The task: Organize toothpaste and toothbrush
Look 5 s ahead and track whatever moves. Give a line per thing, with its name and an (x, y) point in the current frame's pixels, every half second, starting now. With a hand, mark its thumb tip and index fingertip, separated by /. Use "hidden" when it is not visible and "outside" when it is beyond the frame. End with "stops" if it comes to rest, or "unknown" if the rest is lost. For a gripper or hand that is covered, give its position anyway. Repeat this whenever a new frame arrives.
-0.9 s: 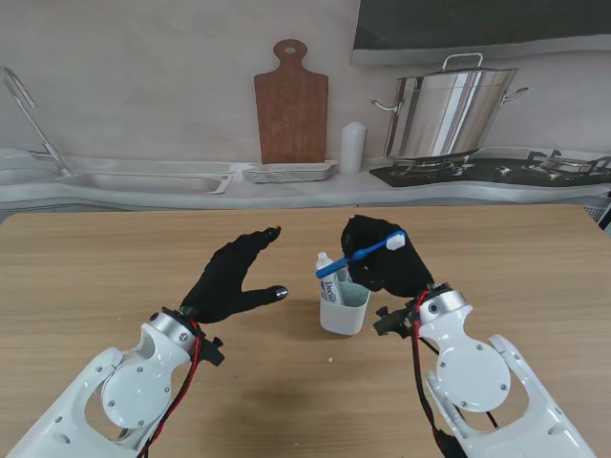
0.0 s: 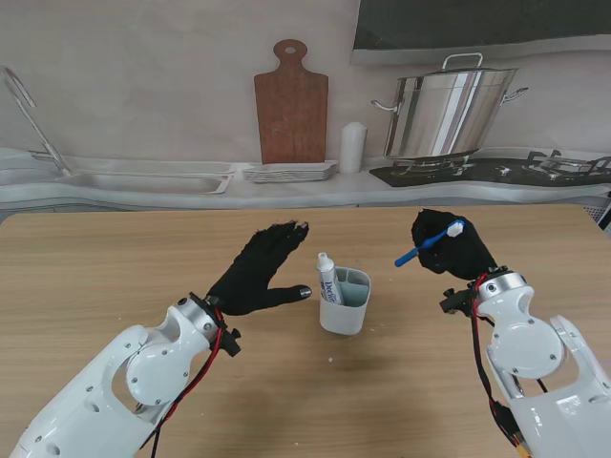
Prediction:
blue toothbrush: (431, 242) (407, 245) (393, 252) (389, 253) (383, 256) (376, 259) (368, 258) (363, 268) (358, 277) stops
left robot hand: (309, 291)/(307, 226) (311, 290)/(309, 226) (310, 294)/(308, 228) (310, 295)/(308, 229) (310, 297)/(308, 230) (309, 298)/(307, 231) (308, 298)/(306, 231) (307, 299)/(305, 233) (307, 299)/(305, 233) (304, 296)/(301, 231) (293, 290)/(285, 227)
right robot hand: (423, 254)/(416, 240) (400, 258)/(392, 243) (387, 263)/(379, 250) (383, 265)/(376, 252) (377, 268)/(370, 255) (370, 270)/(363, 259) (364, 271)/(353, 257) (358, 276)/(350, 255) (356, 285)/(351, 249) (367, 278)/(361, 227) (393, 271)/(390, 202)

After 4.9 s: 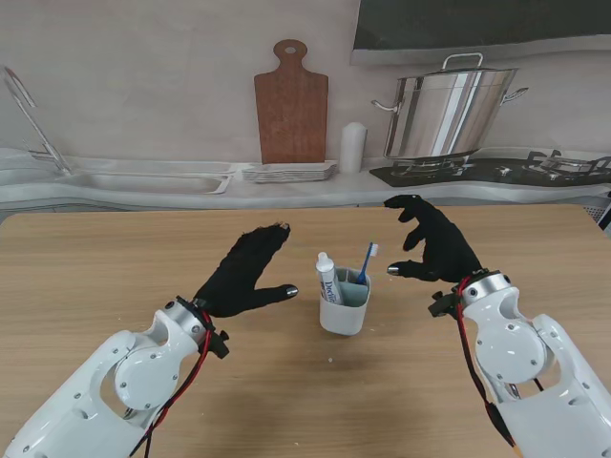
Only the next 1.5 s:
left robot hand: (296, 290)/(288, 226) (282, 289)/(271, 233) (263, 278)/(250, 238) (253, 275)/(243, 239)
right robot hand: (390, 270)/(385, 203) (406, 277)/(410, 199) (379, 297)/(380, 227) (369, 301)/(371, 236)

